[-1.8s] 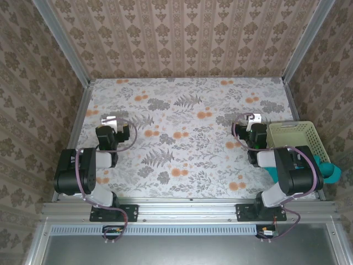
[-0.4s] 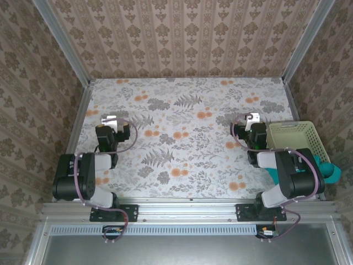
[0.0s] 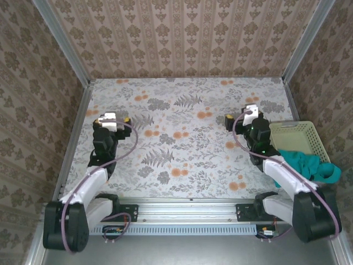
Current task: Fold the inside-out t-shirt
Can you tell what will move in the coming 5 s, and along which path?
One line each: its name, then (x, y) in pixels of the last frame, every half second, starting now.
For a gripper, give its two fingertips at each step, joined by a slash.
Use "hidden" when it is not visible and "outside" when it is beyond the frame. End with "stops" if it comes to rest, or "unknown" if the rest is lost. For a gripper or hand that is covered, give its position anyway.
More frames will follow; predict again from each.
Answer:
teal t-shirt: (299, 168) (299, 168) (299, 168) (299, 168) (299, 168) (299, 168) (299, 168) (300, 168) (301, 167) (300, 149) (261, 106)
robot's left gripper: (103, 118)/(125, 118) (93, 135)/(110, 124) (114, 140)/(130, 132) (121, 141)/(139, 135) (124, 140)/(141, 135) (125, 140)/(143, 136) stops
robot's right gripper: (230, 115)/(250, 112) (257, 117)/(275, 128) (265, 123)/(280, 137) (263, 122)/(278, 136) (262, 121)/(276, 135) (284, 129)/(300, 146) (296, 155)/(307, 175) (291, 159)/(299, 175) (300, 160)/(301, 163) (312, 129)/(314, 131) (271, 82)/(274, 83)

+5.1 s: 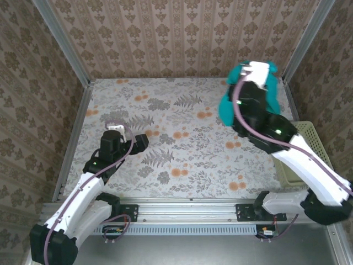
teal t-shirt: (251, 97) (186, 133) (184, 151) (184, 151) (183, 148) (174, 143) (168, 144) (168, 145) (168, 145) (168, 140) (171, 128)
robot's left gripper: (127, 141)/(144, 137) (123, 146)/(141, 141) (144, 142)/(162, 141) (154, 124)/(168, 123) (158, 119)/(158, 119) (124, 110)/(124, 110) (138, 152)/(143, 151) (108, 155)/(122, 145) (114, 152)/(121, 146) (119, 135)/(119, 135) (101, 100)/(101, 100)
robot's right gripper: (248, 75)/(251, 75) (179, 126)/(187, 122) (195, 145)/(208, 143) (195, 144)/(206, 144) (199, 137)/(199, 136) (209, 115)/(209, 115) (206, 151)/(210, 151) (190, 127)/(204, 126) (182, 129)/(191, 127) (188, 121)/(189, 121) (209, 94)/(210, 94)

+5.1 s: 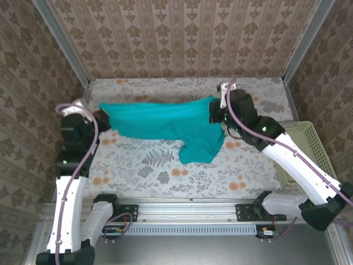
teal t-shirt: (173, 125) (168, 146) (168, 146) (170, 142) (179, 119) (177, 131) (177, 136) (189, 121) (194, 130) (185, 136) (179, 140)
robot's left gripper: (104, 111)/(104, 111) (118, 161)/(118, 161) (117, 160)/(117, 160) (117, 157)/(117, 157) (100, 105)/(100, 105) (97, 110)/(97, 110) (115, 110)/(115, 110) (116, 112)/(116, 112) (121, 113)/(121, 113) (118, 141)/(118, 141) (122, 133)/(134, 129)
robot's right gripper: (211, 104)/(211, 104) (208, 154)/(220, 153) (213, 144)/(224, 146) (214, 139)/(214, 139) (240, 90)/(241, 90) (248, 100)/(248, 100) (237, 87)/(238, 87) (271, 89)/(272, 89) (227, 63)/(227, 63) (175, 91)/(187, 90) (212, 117)/(228, 117)

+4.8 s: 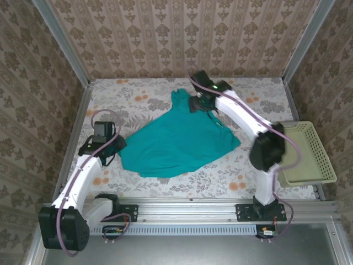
teal t-shirt: (179, 140) (178, 140) (177, 141) (174, 143) (170, 147) (168, 149) (169, 145) (173, 136) (173, 134) stops
robot's left gripper: (118, 143)/(121, 141) (148, 112)/(165, 111) (174, 110)/(188, 111) (164, 117)/(176, 116) (151, 133)/(163, 130) (147, 132)/(159, 130) (148, 126)/(158, 124) (141, 127)/(153, 124) (141, 158)/(154, 157) (147, 160)/(154, 160) (149, 155)/(149, 155)
robot's right gripper: (195, 107)/(210, 105) (223, 146)/(238, 149) (220, 146)/(231, 151) (213, 126)/(221, 130) (197, 104)/(208, 107) (202, 135)/(213, 137) (201, 124)/(201, 124) (204, 119)/(213, 120) (203, 160)/(211, 160) (192, 159)/(198, 159) (205, 151)/(206, 150)

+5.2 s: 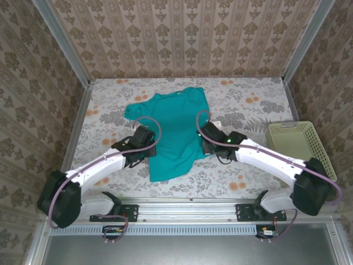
robot's left gripper: (149, 148)/(149, 148) (141, 147)/(144, 146) (148, 151)/(160, 153) (153, 159)/(161, 161) (159, 153)/(170, 157) (182, 152)/(197, 163) (185, 150)/(190, 153) (185, 148)/(185, 148) (181, 141)/(181, 141) (183, 136)/(183, 136) (180, 134)/(180, 134)
robot's right gripper: (211, 143)/(211, 143) (217, 143)/(220, 143) (217, 154)/(227, 154) (217, 152)/(219, 152) (214, 147)/(214, 147) (212, 146)/(212, 146) (216, 145)/(216, 146) (218, 143)/(219, 143) (203, 154)/(211, 152) (183, 168)/(191, 162) (180, 162)/(188, 155)

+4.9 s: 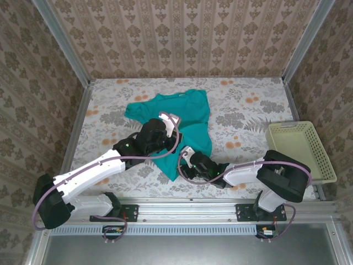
teal t-shirt: (175, 130) (176, 130) (184, 131) (183, 123) (179, 122) (177, 126) (177, 122) (174, 124) (169, 137) (172, 147) (173, 150)
robot's left gripper: (181, 134)/(181, 134) (180, 129)/(180, 129) (188, 121)/(188, 121) (200, 116)/(200, 116) (194, 111)/(194, 111) (176, 104)/(176, 104) (180, 105)/(180, 105) (162, 90)/(162, 90) (121, 100)/(121, 100) (136, 128)/(139, 127) (155, 135)/(169, 137)
robot's right gripper: (179, 166)/(186, 159) (184, 145)/(194, 139) (186, 131)/(197, 128) (172, 121)/(186, 117) (172, 118)/(190, 116) (175, 128)/(192, 123) (175, 117)/(193, 115) (183, 126)/(189, 125) (176, 146)/(176, 145) (175, 151)/(176, 151) (172, 151)/(173, 150)

